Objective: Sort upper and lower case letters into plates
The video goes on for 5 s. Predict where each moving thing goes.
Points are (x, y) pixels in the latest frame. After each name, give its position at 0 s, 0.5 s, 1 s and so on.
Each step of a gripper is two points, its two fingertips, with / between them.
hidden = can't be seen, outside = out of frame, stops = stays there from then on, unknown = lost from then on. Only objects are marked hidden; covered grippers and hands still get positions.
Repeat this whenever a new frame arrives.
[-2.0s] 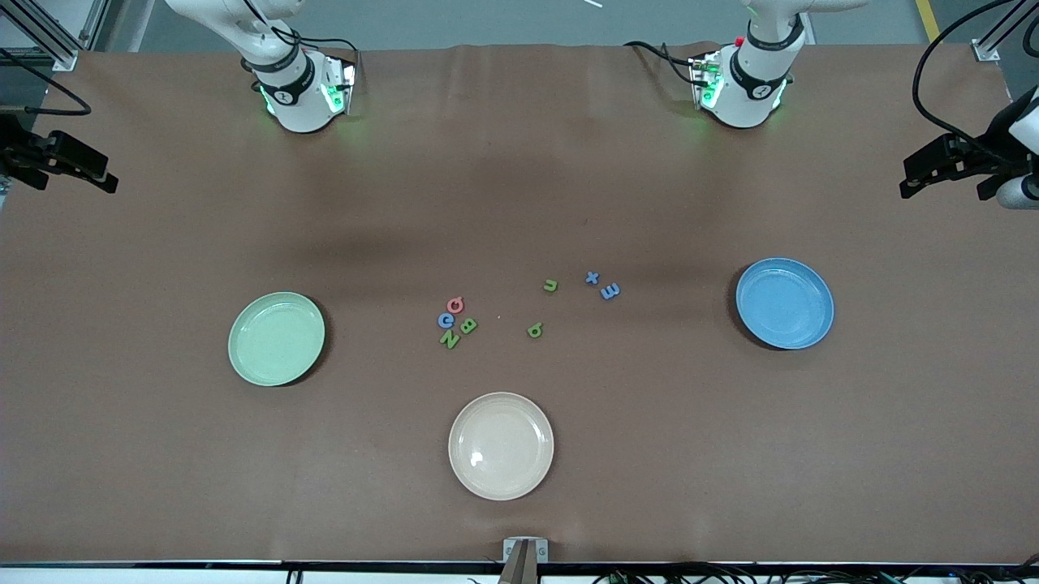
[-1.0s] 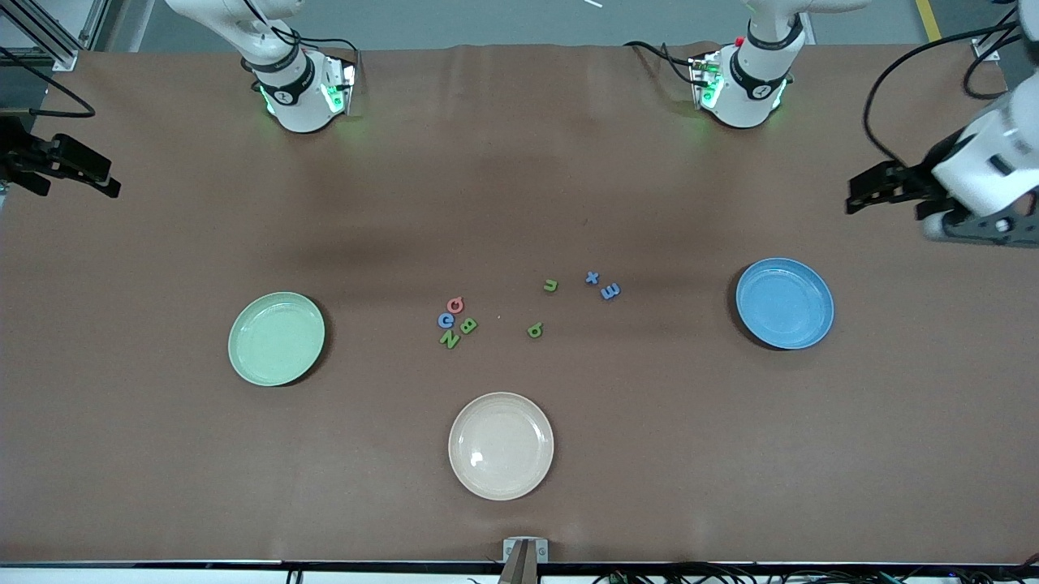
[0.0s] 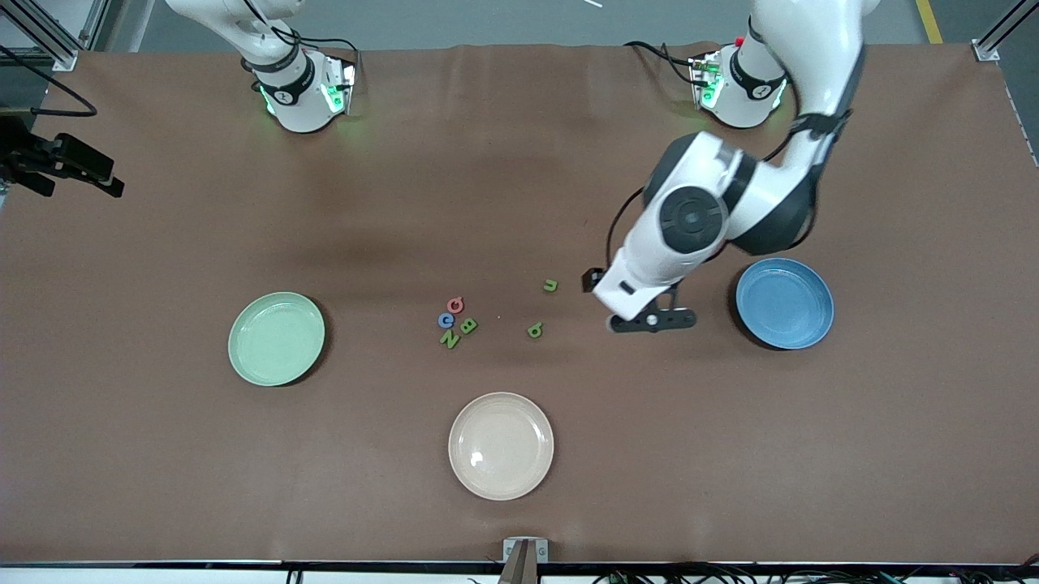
robot's left gripper: (599, 290)/(649, 287) (543, 320)/(586, 310) (521, 336)/(561, 322) (517, 338)/(555, 325) (516, 336)/(551, 323) (521, 334)/(549, 324) (525, 334)/(545, 326) (527, 333)/(542, 327) (527, 336)/(542, 330) (547, 342)/(564, 335) (630, 325)/(648, 319)
robot's right gripper: (57, 191)/(119, 191) (54, 190)/(116, 191) (79, 236)/(138, 237) (136, 289)/(187, 300) (264, 323)/(304, 347) (365, 334)/(399, 359) (411, 336)/(436, 356) (424, 339)/(446, 356) (438, 336)/(458, 352) stops

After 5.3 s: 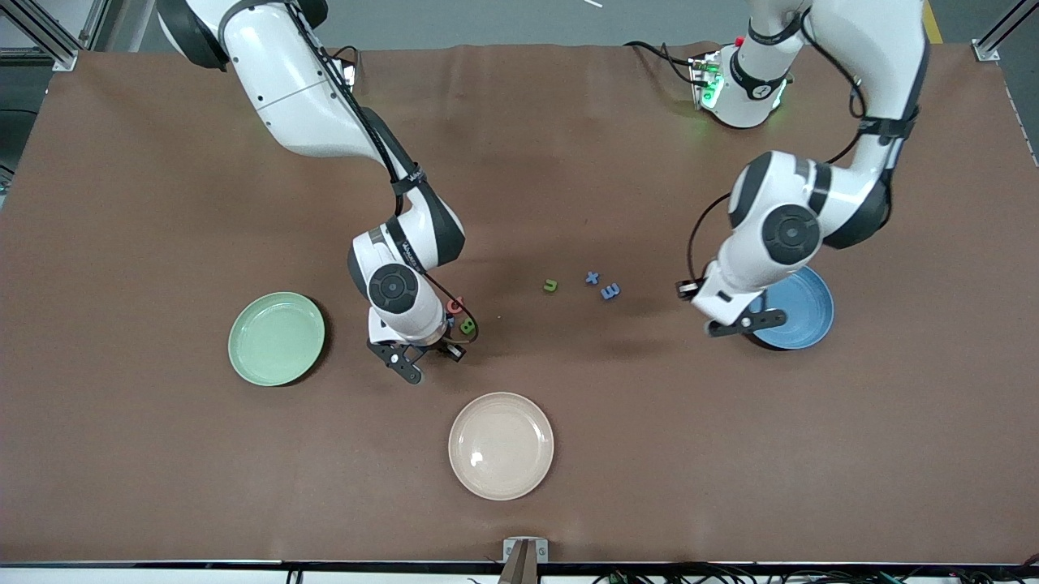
robot's left gripper: (690, 298)/(708, 295) (759, 283)/(777, 281) (786, 285)/(804, 285) (784, 291)/(801, 292) (779, 295)/(812, 296) (735, 285)/(782, 286) (662, 285)/(704, 273) (603, 295)/(640, 277) (596, 300)/(631, 283) (596, 301)/(627, 286) (595, 298)/(621, 285)
robot's right gripper: (440, 343)/(451, 351) (402, 350)/(414, 358) (299, 342)/(313, 347) (277, 322)/(290, 326) (280, 316)/(297, 322) (271, 322)/(309, 337) (357, 315)/(389, 340) (411, 314)/(437, 343) (424, 311)/(448, 340) (436, 305)/(458, 331) (434, 308)/(455, 331)

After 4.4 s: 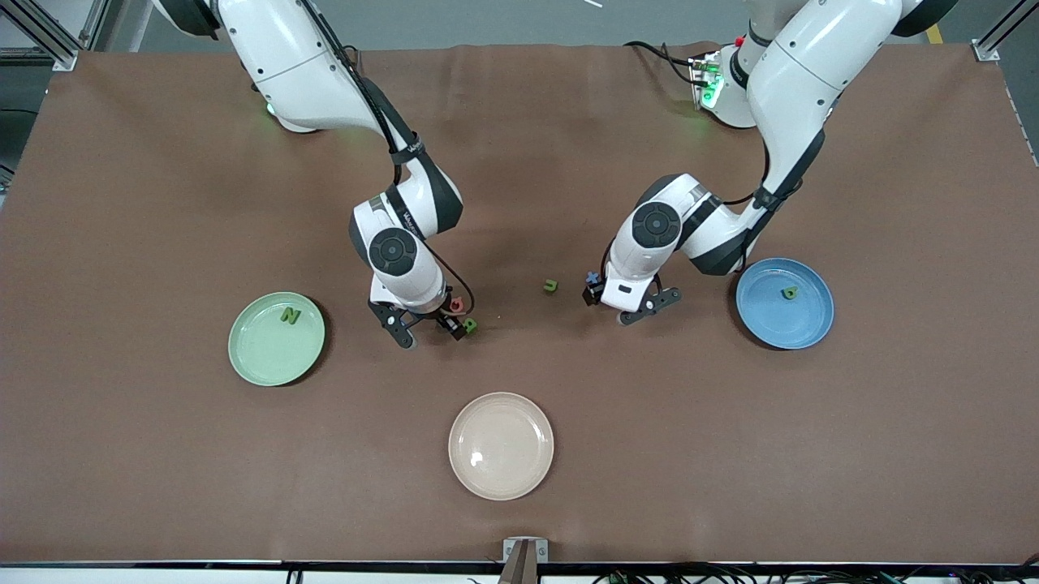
robot's left gripper: (595, 301)/(628, 286) (595, 298)/(622, 285) (597, 298)/(616, 288) (599, 298)/(614, 290) (630, 310)/(646, 302) (713, 316)/(731, 310) (779, 310)/(797, 306) (790, 310)/(808, 307) (795, 314)/(813, 312) (793, 315)/(813, 313) (765, 315)/(810, 314)
robot's right gripper: (436, 305)/(458, 332) (434, 307)/(455, 332) (440, 314)/(451, 327) (420, 320)/(430, 331) (304, 334)/(317, 343) (252, 335)/(265, 342) (245, 329)/(258, 336) (254, 328)/(268, 334) (249, 323)/(281, 339) (340, 314)/(372, 338) (403, 296)/(432, 323)

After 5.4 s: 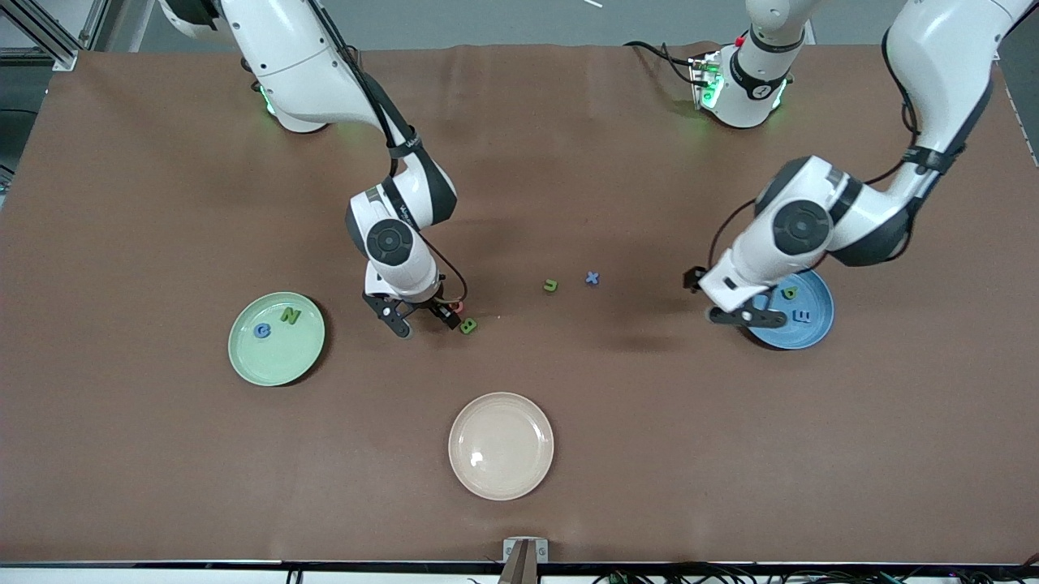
red letter Q: (455, 305) hidden hidden hidden hidden (286, 332) (295, 330) (300, 332) (300, 333) hidden (300, 333)
robot's left gripper: (697, 290)/(743, 293) (604, 260)/(647, 270) (578, 259)/(618, 268) (581, 268)/(610, 274) (579, 278)/(604, 282) (583, 280)/(600, 282) (592, 284)/(604, 284) (642, 291)/(655, 291) (734, 295)/(748, 295) (759, 295)/(773, 295) (760, 295)/(773, 296)
robot's right gripper: (425, 294)/(451, 321) (443, 294)/(466, 319) (450, 303)/(460, 314) (388, 318)/(400, 328) (295, 331)/(309, 339) (280, 332)/(293, 339) (290, 329)/(304, 335) (293, 331)/(306, 338) (283, 327)/(312, 340) (339, 317)/(374, 341) (422, 309)/(450, 338)

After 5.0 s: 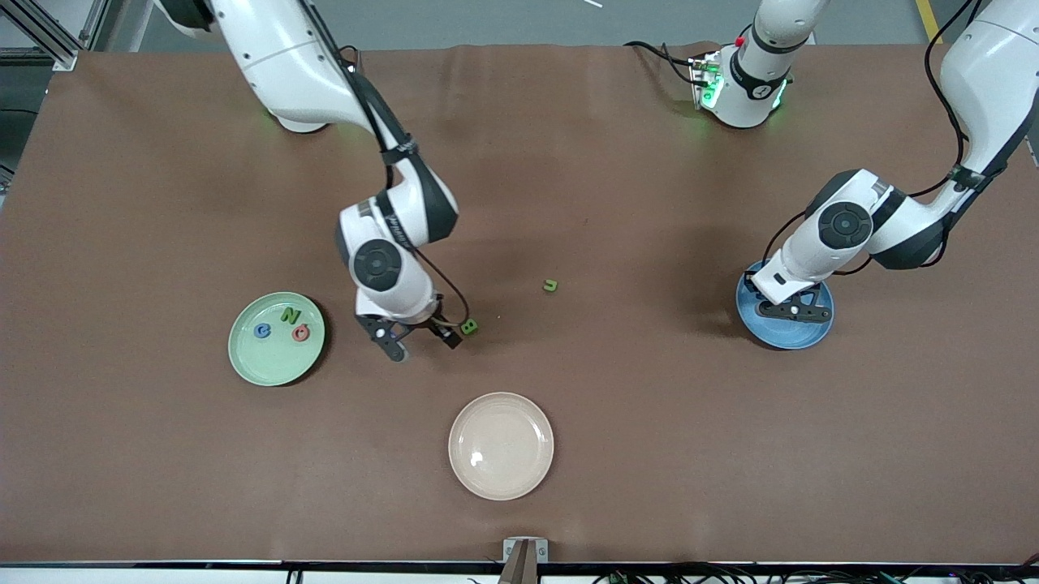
robot's left gripper: (760, 295)/(773, 296) (759, 295)/(776, 297) (701, 288)/(745, 294) (590, 264)/(632, 270) (538, 260)/(579, 267) (530, 275)/(566, 280) (537, 279)/(565, 283) (540, 281)/(560, 285) (542, 284)/(554, 285) (558, 296)/(569, 297) (642, 302)/(655, 302)
robot's right gripper: (423, 308)/(451, 338) (456, 318)/(476, 342) (464, 320)/(478, 336) (469, 323)/(476, 332) (456, 330)/(463, 339) (365, 348)/(375, 356) (281, 347)/(291, 353) (263, 350)/(274, 355) (270, 346)/(280, 351) stops

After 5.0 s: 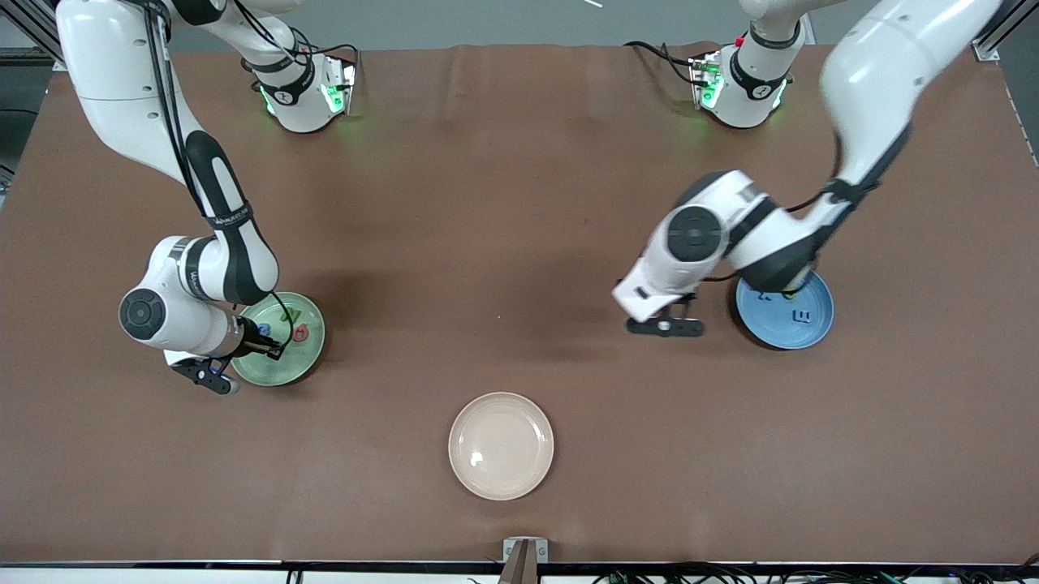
robot's left gripper: (643, 302)/(657, 302) (745, 294)/(759, 295) (771, 303)/(784, 304) (767, 316)/(779, 318) (772, 316)/(785, 318) (769, 314)/(802, 319) (797, 307)/(847, 308) (827, 296)/(879, 298) (850, 288)/(903, 288) (875, 257)/(935, 258) (897, 238)/(960, 239)
robot's right gripper: (272, 343)/(282, 348) (270, 343)/(283, 349) (244, 339)/(281, 355) (170, 325)/(218, 336) (99, 316)/(152, 322) (66, 312)/(127, 317) (67, 302)/(129, 308) (63, 278)/(123, 284) (55, 251)/(116, 255) (55, 232)/(118, 235) (44, 217)/(107, 220)

